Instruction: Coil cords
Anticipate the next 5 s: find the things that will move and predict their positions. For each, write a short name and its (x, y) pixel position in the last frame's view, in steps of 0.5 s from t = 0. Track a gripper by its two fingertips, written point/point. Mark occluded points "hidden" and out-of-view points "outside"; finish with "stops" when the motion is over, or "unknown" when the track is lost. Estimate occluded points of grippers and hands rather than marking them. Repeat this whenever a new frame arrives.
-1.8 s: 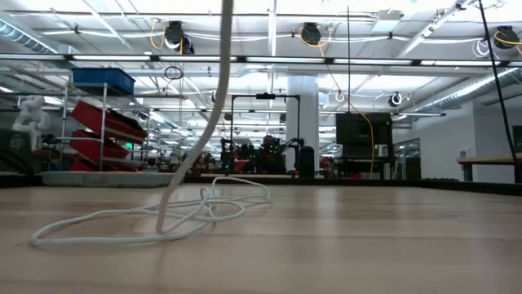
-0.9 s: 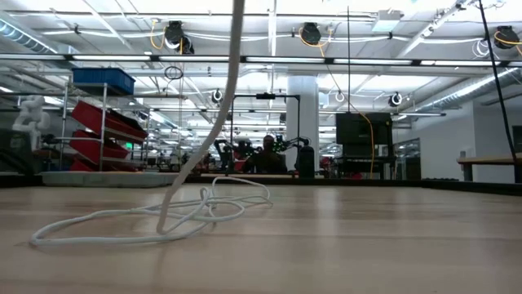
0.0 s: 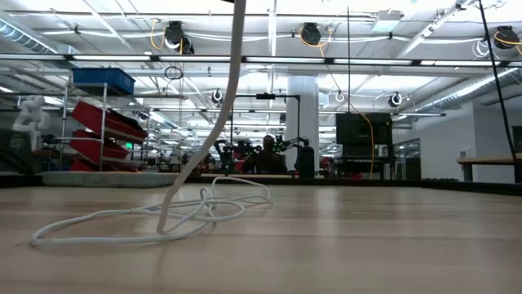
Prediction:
white cord: (181, 178) (188, 179) (150, 181) (137, 181) (157, 181) (164, 180) (167, 180) (171, 183) (175, 185) (179, 186) (186, 185)
left black gripper: (232, 2)/(237, 0) (229, 1)/(236, 0) (186, 5)/(192, 0) outside outside outside outside outside outside outside outside

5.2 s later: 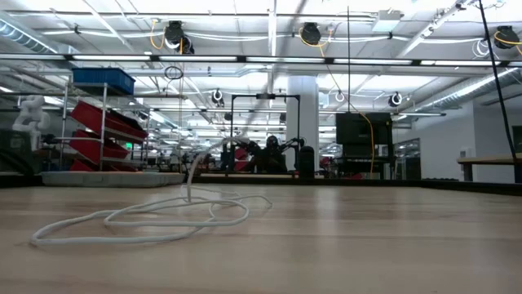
white cord: (190, 185) (197, 182) (203, 180) (203, 180) (203, 180) (202, 180) (189, 183) (170, 183) (145, 176) (129, 167) (135, 162)

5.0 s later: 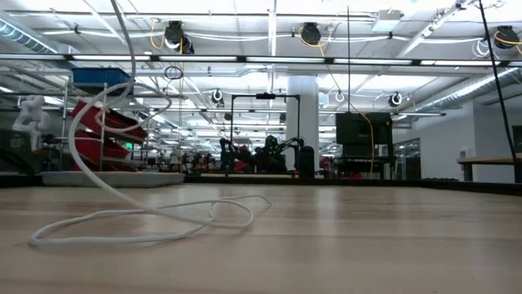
white cord: (135, 162) (148, 166) (168, 173) (188, 180) (188, 183) (189, 184) (195, 181) (199, 178) (201, 176) (204, 171) (205, 171)

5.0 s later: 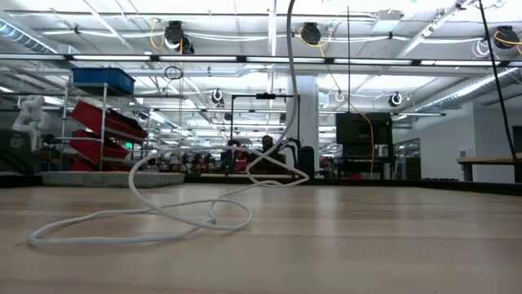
white cord: (205, 171) (202, 172) (176, 170) (151, 164) (137, 158) (111, 160) (107, 161) (121, 164) (136, 165) (158, 168) (178, 171)

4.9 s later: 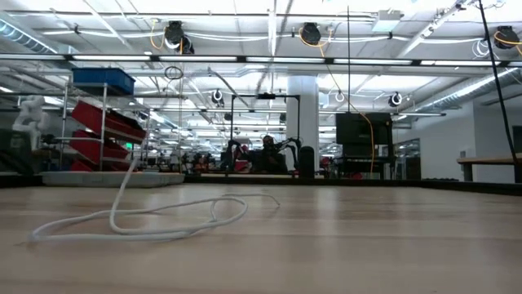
white cord: (175, 171) (188, 174) (186, 171) (176, 164) (171, 158) (170, 151) (158, 152) (153, 153) (156, 150) (152, 154) (144, 162)

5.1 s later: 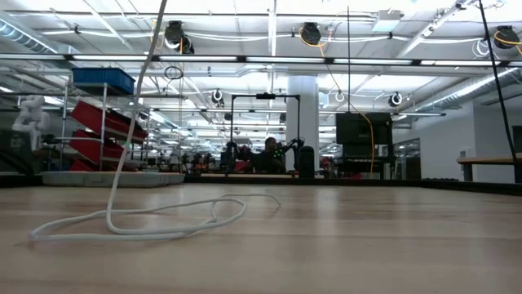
white cord: (142, 163) (145, 163) (151, 158) (141, 160) (126, 158) (117, 158) (112, 164) (120, 162) (131, 159) (137, 155) (143, 152)
left black gripper: outside (218, 10)/(224, 1) (219, 22)/(228, 10) (191, 16)/(197, 8) (147, 25)/(153, 18) outside outside outside outside outside outside

